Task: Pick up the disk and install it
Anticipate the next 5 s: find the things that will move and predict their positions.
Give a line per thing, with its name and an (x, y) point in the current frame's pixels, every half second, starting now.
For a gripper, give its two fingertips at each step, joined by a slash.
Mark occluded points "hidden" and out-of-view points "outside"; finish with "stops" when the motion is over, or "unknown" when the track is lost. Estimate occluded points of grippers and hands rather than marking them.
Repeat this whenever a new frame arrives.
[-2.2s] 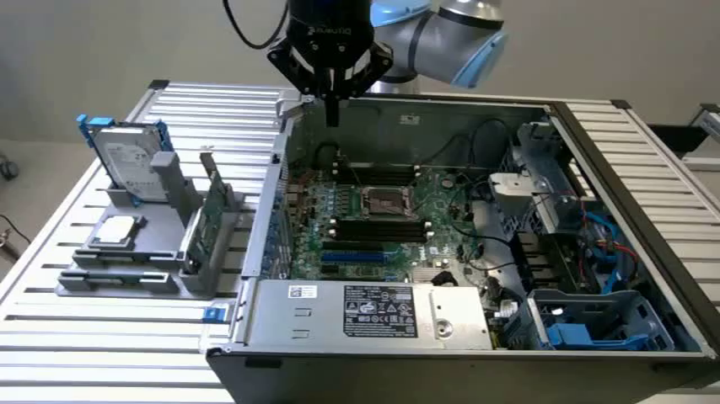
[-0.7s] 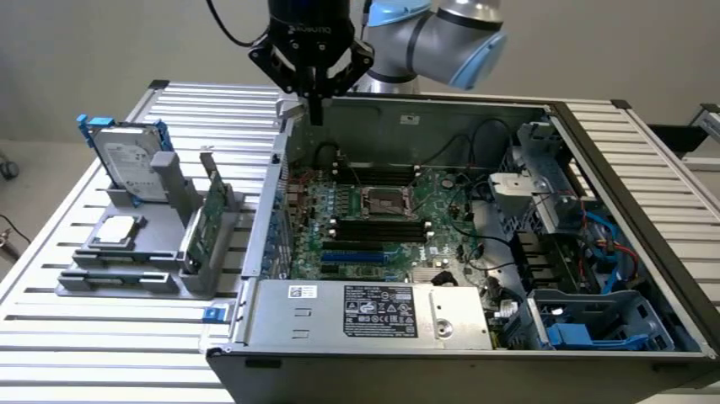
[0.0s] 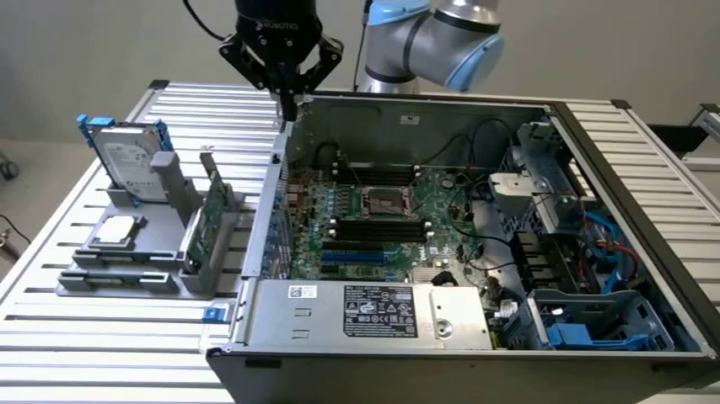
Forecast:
black robot gripper: (287, 120)/(294, 120) (269, 117)/(275, 117) (250, 115)/(257, 115) (233, 112)/(239, 112) (215, 110)/(222, 109) (198, 107)/(205, 107) (181, 105)/(187, 105) (162, 104)/(169, 103) (144, 103)/(151, 103) (125, 103)/(132, 103) (107, 103)/(114, 103)

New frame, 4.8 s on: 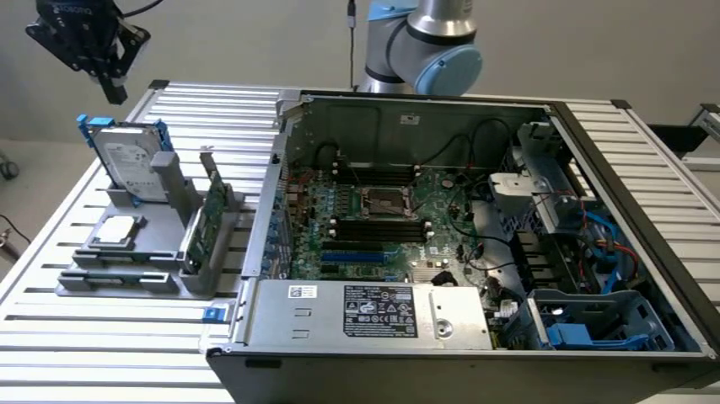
black robot gripper: (115, 103)/(122, 103) (102, 103)/(109, 103) (95, 103)/(101, 103) stops

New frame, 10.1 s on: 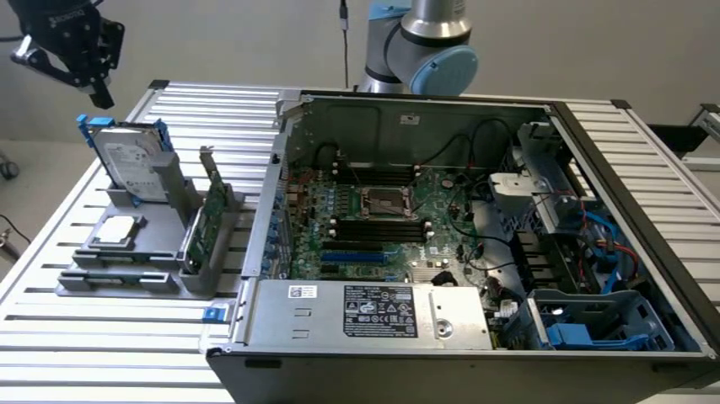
black robot gripper: (105, 109)/(110, 107) (105, 109)/(110, 107) (106, 109)/(110, 107) (105, 109)/(109, 107) (104, 110)/(109, 107) (103, 110)/(108, 107) (102, 110)/(107, 107) (97, 109)/(101, 106) (94, 109)/(97, 105) stops

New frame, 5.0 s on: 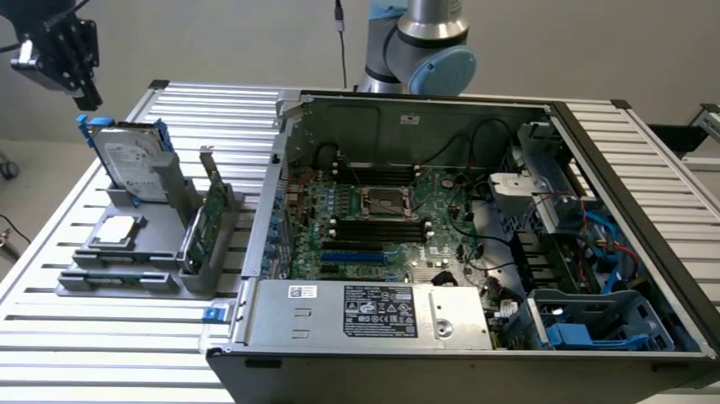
black robot gripper: (90, 110)/(95, 105) (88, 114)/(101, 99) (88, 119)/(105, 100) (89, 125)/(107, 105) (91, 130)/(109, 110) (95, 137)/(113, 117) (97, 142)/(115, 121) (100, 146)/(118, 126) (101, 151)/(119, 131) stops

